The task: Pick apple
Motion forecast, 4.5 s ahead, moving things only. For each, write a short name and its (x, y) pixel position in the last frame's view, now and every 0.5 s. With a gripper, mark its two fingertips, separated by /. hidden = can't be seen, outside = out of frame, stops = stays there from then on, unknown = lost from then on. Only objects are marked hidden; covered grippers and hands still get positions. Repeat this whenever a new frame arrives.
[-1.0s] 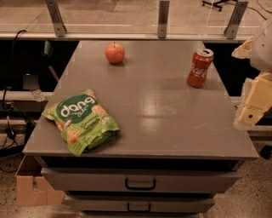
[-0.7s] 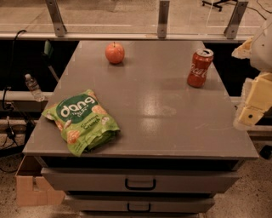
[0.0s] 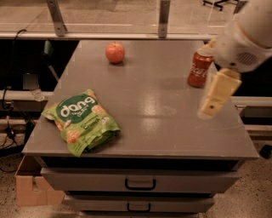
robot gripper: (204, 116)/(199, 51) (161, 97)/(163, 41) (139, 87)/(146, 36) (122, 76)/(133, 31) (105, 66)/(119, 27) (103, 64)/(118, 31) (102, 64)/(119, 35) (104, 62)/(118, 39) (107, 59)/(116, 44) (106, 57)/(116, 42)

